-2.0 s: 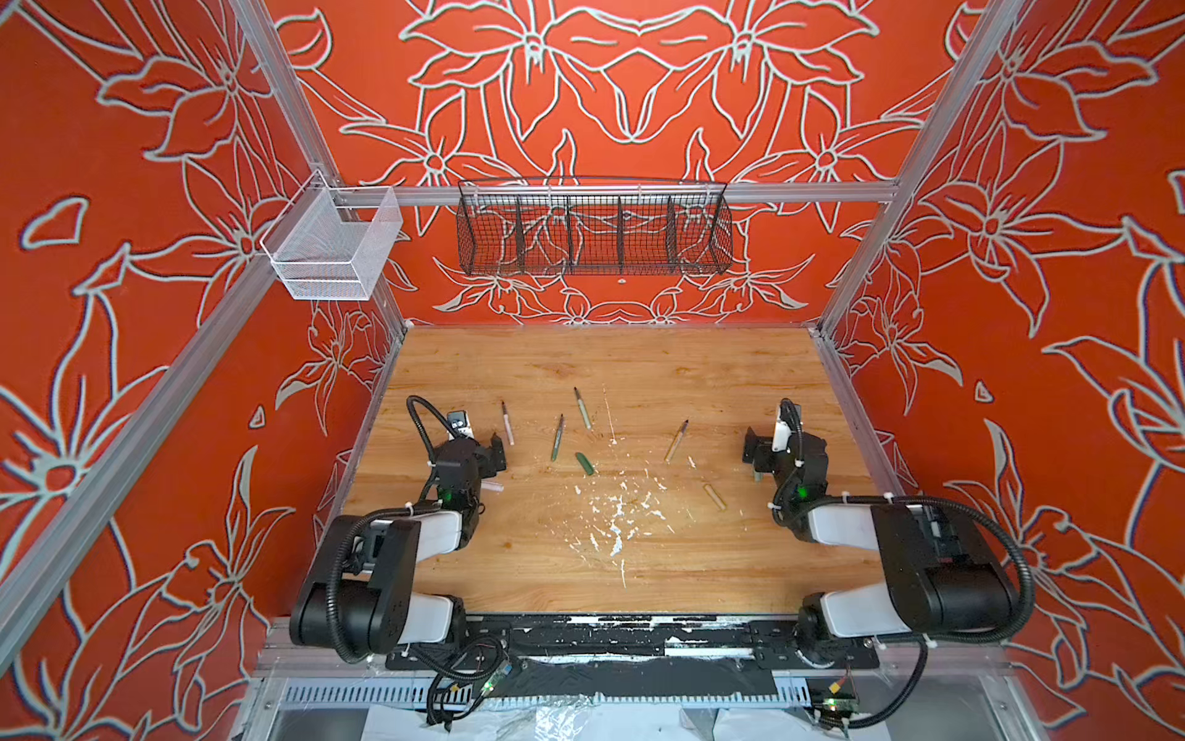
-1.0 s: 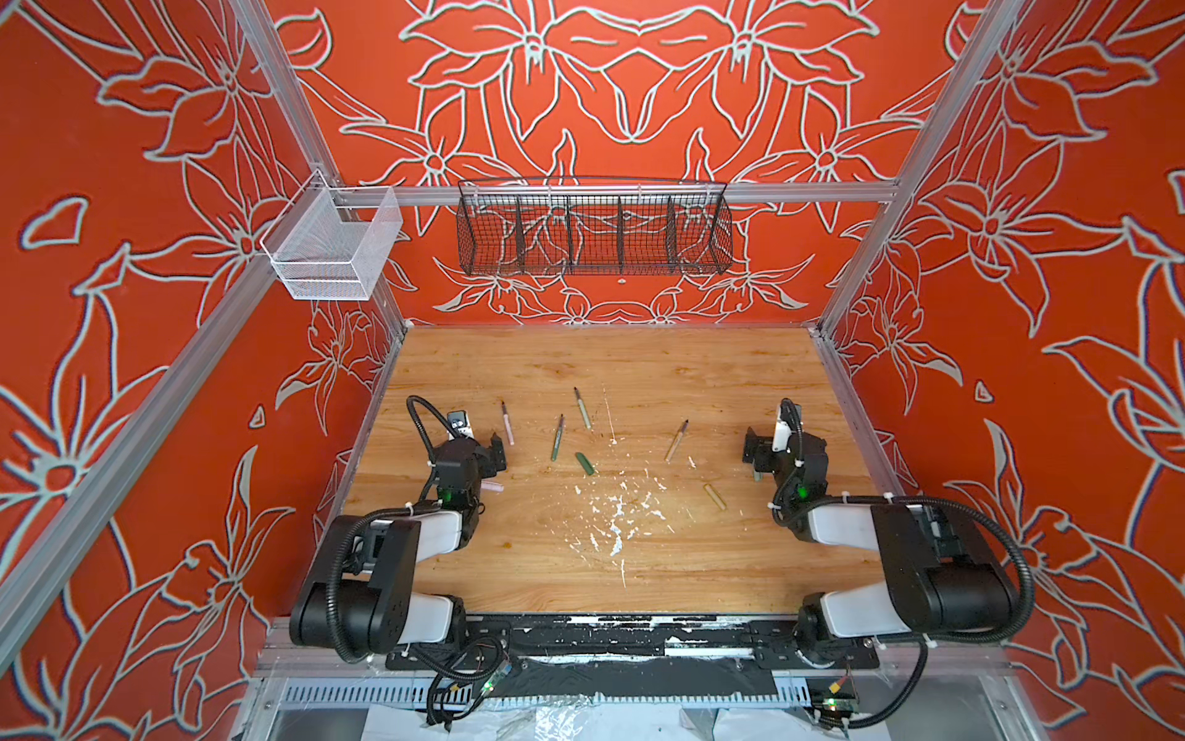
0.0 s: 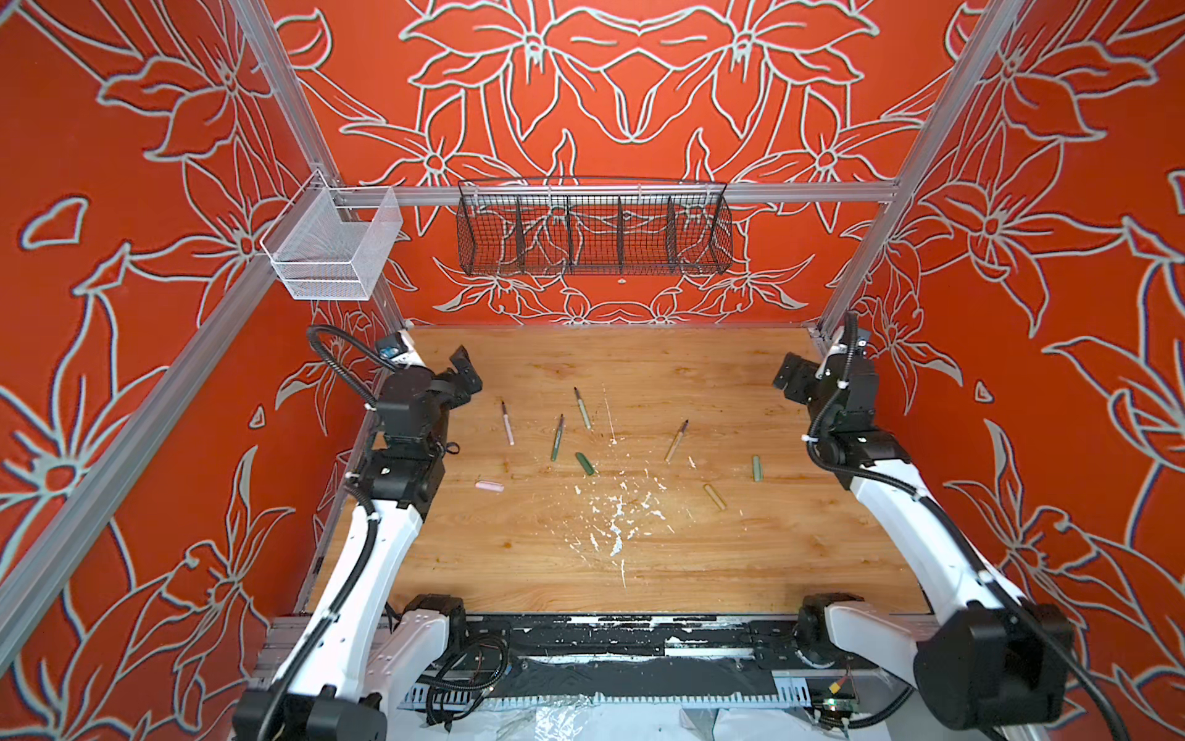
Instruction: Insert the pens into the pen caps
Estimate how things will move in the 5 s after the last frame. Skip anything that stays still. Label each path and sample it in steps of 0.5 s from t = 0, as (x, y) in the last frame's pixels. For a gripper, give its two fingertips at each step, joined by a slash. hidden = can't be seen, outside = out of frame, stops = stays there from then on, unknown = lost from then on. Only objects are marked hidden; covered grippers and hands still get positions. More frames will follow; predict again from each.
light green pen: (581, 408) (581, 408) (581, 408) (581, 408) (581, 408) (581, 408) (581, 408) (581, 408) hidden (637, 471) (637, 471)
left gripper: (463, 346)/(454, 356) (496, 322)/(474, 326) (552, 350)/(531, 337) (541, 353)/(518, 340) (533, 352)/(509, 339) (528, 350)/(503, 338) (524, 349)/(497, 337) (520, 349)/(492, 337) (529, 347)/(501, 336) (539, 346)/(512, 337) (544, 347)/(517, 337)
right gripper: (776, 382)/(789, 356) (768, 422)/(779, 396) (722, 437)/(728, 415) (637, 422)/(646, 409) (585, 420)/(600, 413) (574, 421)/(592, 415) (576, 420)/(590, 416) (579, 419)/(588, 417) (606, 438)/(614, 436) (627, 469)/(636, 467) (627, 466)/(645, 463)

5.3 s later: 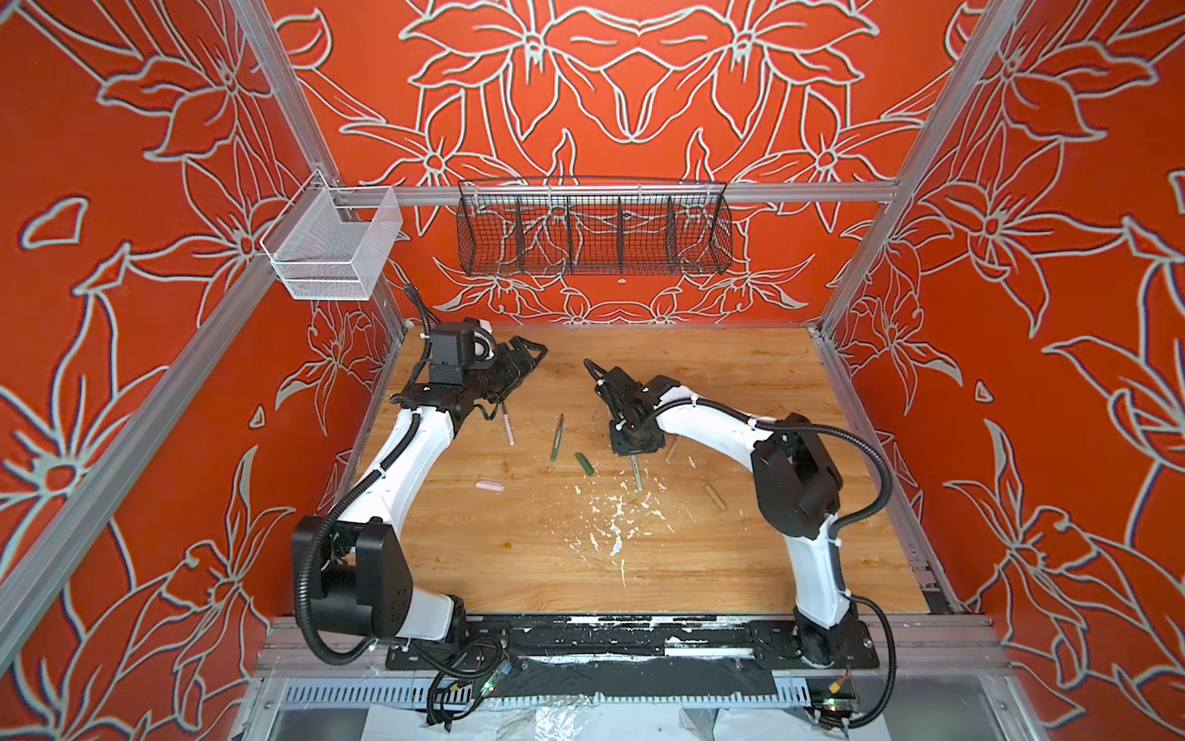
light green pen: (637, 471) (637, 471) (637, 471) (648, 454) (651, 421) (654, 387) (645, 391) (641, 389) (638, 389) (658, 398) (657, 406)
left gripper: (546, 348)/(518, 337) (548, 347)/(520, 336) (552, 345)/(524, 335) (563, 350)/(530, 345) (609, 387)/(582, 377) (655, 424)/(635, 409) (652, 419)/(637, 407) (647, 411)/(639, 406) (645, 411)/(637, 406) (662, 420)/(652, 415) (661, 426)/(651, 421)
right gripper: (622, 454)/(648, 450) (624, 458)/(649, 456) (631, 459)/(641, 459) (643, 448)/(652, 446) (647, 417)/(655, 413) (652, 385)/(657, 380) (641, 389)/(649, 383) (638, 387)/(645, 382) (650, 387)/(664, 380) (737, 430)/(750, 412) (755, 446)/(770, 438)

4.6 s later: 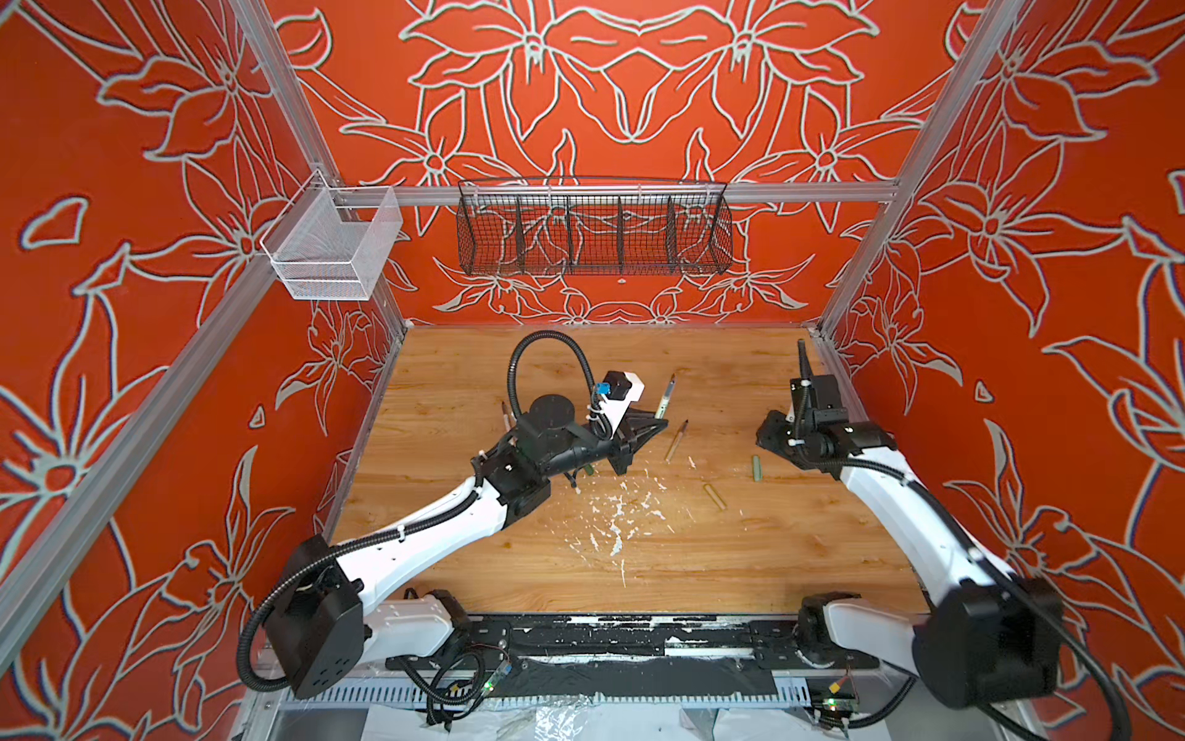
right gripper: (757, 441)/(770, 421) (754, 448)/(770, 443) (748, 452)/(766, 455) (736, 460)/(755, 462) (725, 472)/(746, 474) (737, 484)/(757, 484) (753, 482)/(770, 484) stops

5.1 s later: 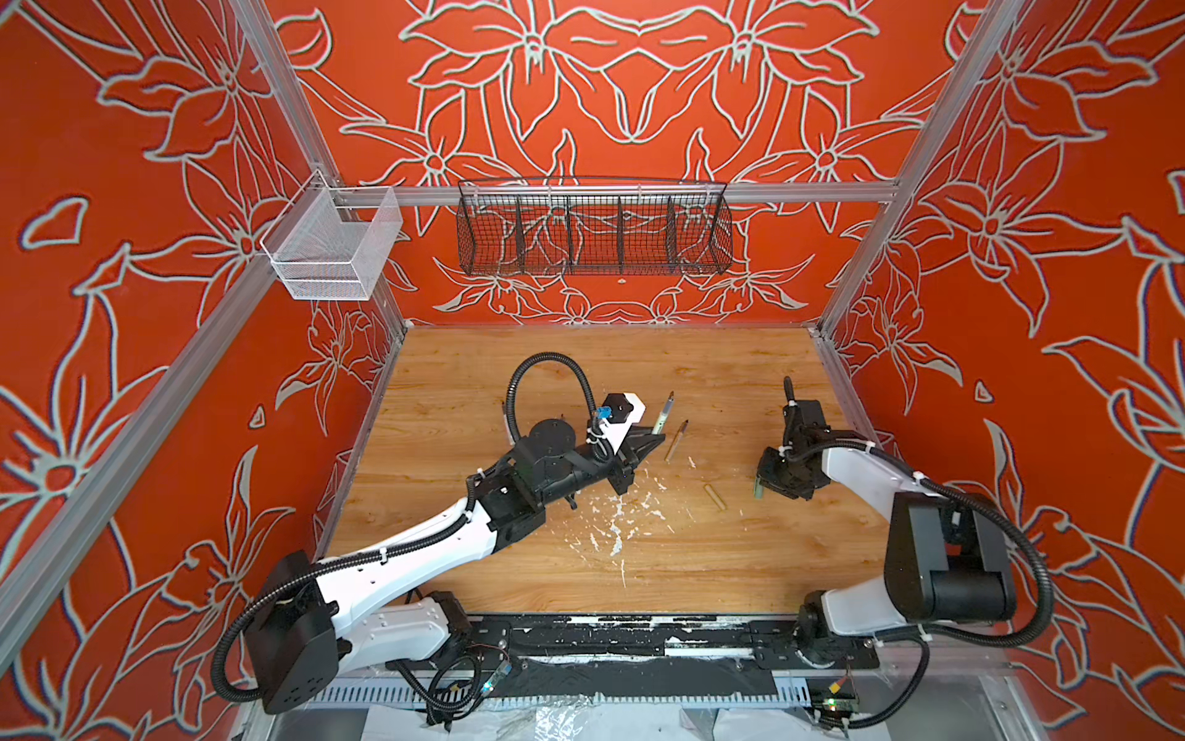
light green pen cap: (757, 485) (761, 485) (761, 485) (761, 485) hidden (696, 383) (676, 357) (677, 354) (687, 358) (681, 367) (679, 374)
right gripper: (757, 482)/(770, 484) (755, 484)/(768, 485) (755, 484)/(766, 485) (754, 478)/(762, 478) (737, 443)/(743, 437) (691, 387)/(698, 382) (669, 362)/(678, 355) (672, 358)/(681, 353) (678, 360)/(689, 354) (676, 371)/(685, 365) (674, 376)/(683, 371)

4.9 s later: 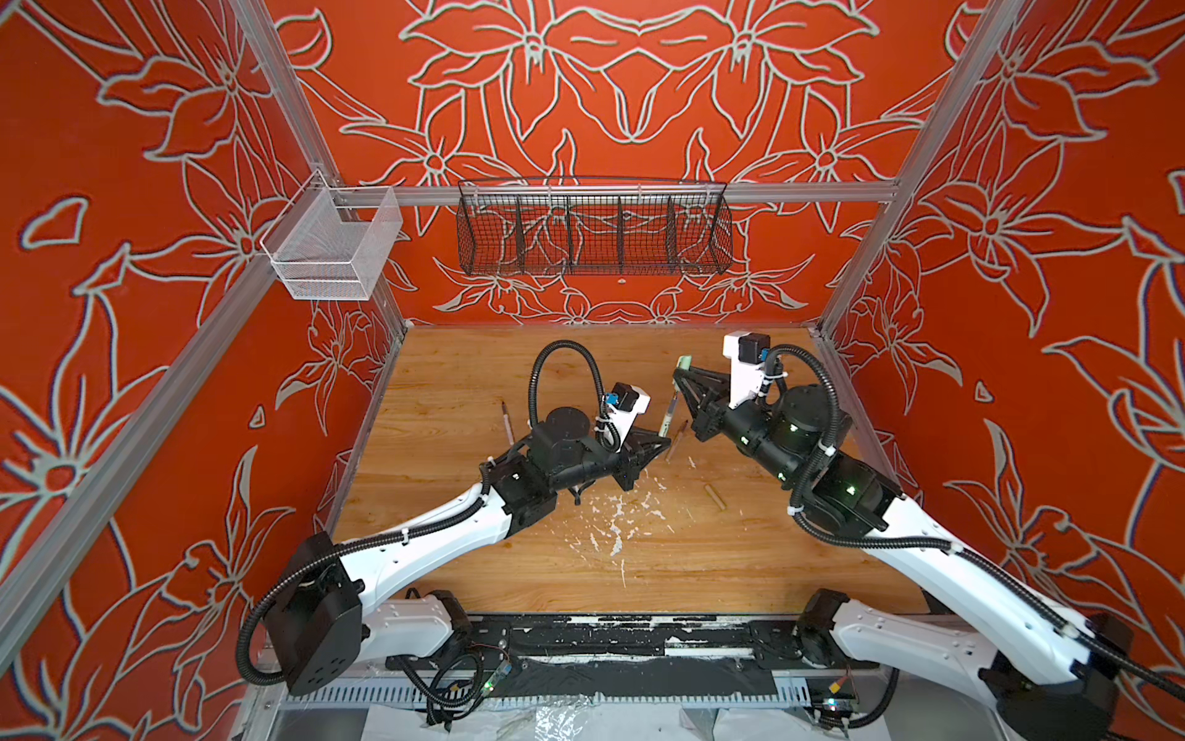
light green pen: (667, 419) (667, 419) (665, 415) (661, 412) (653, 409) (643, 406) (643, 406) (642, 408) (638, 411) (628, 418) (620, 423)
light green pen cap: (679, 372) (678, 380) (672, 385) (668, 389) (659, 387) (650, 385) (649, 386) (648, 390) (644, 395) (633, 403) (625, 408)
left gripper: (670, 441)/(659, 435) (670, 441)/(659, 435) (670, 437)/(659, 432) (667, 434)/(656, 430) (657, 429)/(647, 423) (646, 424)/(635, 419) (647, 424)/(635, 419) (647, 425)/(636, 421) (642, 431)/(631, 426) (632, 438)/(620, 433) (623, 443)/(612, 438)
right gripper: (674, 374)/(683, 369) (672, 383)/(681, 378) (667, 389)/(676, 383) (663, 395)/(677, 388) (664, 398)/(687, 387) (663, 369)/(685, 358) (647, 366)/(662, 358) (644, 371)/(651, 365) (641, 374)/(647, 369) (633, 383)/(639, 379) (624, 389)/(630, 384)

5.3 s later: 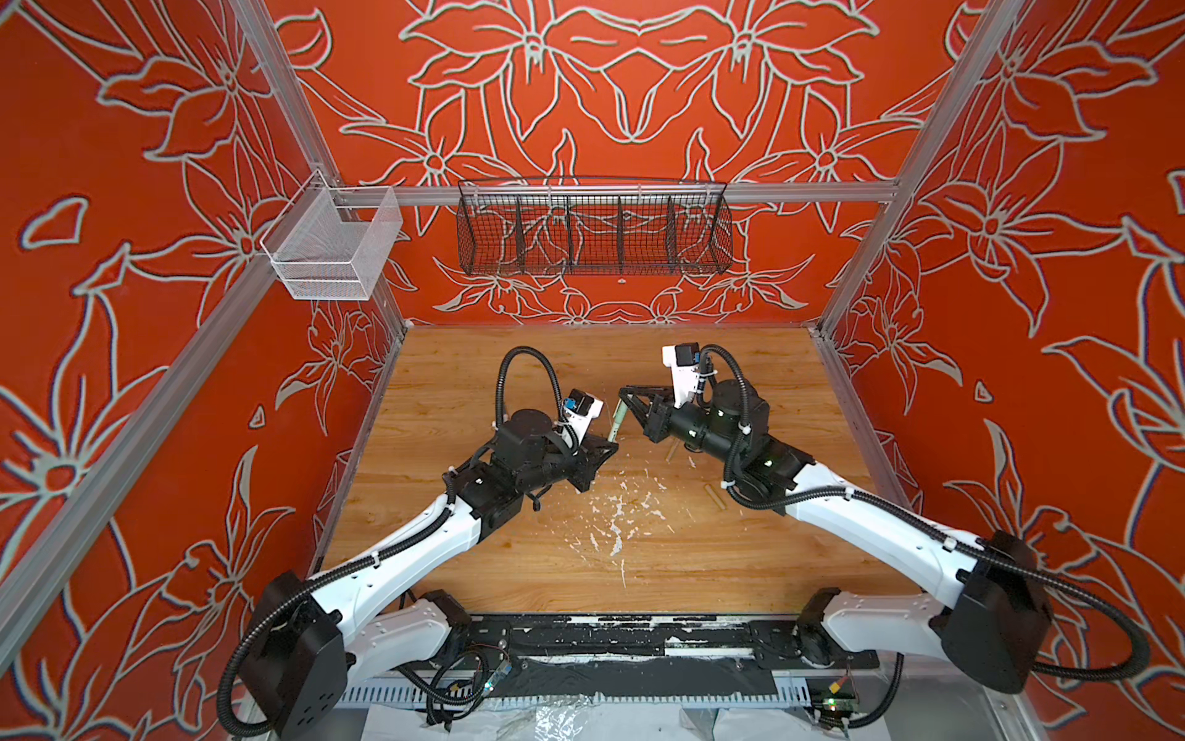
light green pen: (615, 426) (610, 382) (609, 369) (611, 369) (613, 369) (613, 369) (614, 364) (630, 355) (661, 358) (657, 394) (650, 413)
light green pen cap: (620, 411) (611, 362) (609, 349) (611, 348) (613, 348) (613, 348) (615, 342) (634, 330) (666, 330) (662, 369) (652, 393)
left gripper: (618, 446)/(607, 441) (617, 403)/(606, 398) (619, 390)/(607, 386) (621, 390)/(609, 386) (622, 392)/(611, 387) (622, 393)/(611, 387) (625, 394)/(607, 384) (617, 388)/(594, 379) (589, 370)/(577, 376) (574, 367)/(561, 376) (574, 367)/(561, 376)
right gripper: (618, 393)/(624, 387) (611, 387)/(624, 377) (639, 378)/(657, 365) (636, 376)/(651, 365) (620, 378)/(632, 368) (606, 379)/(617, 371) (604, 371)/(615, 365) (621, 356)/(633, 351) (654, 355)/(664, 351) (652, 391)/(661, 390) (646, 408)/(655, 408)

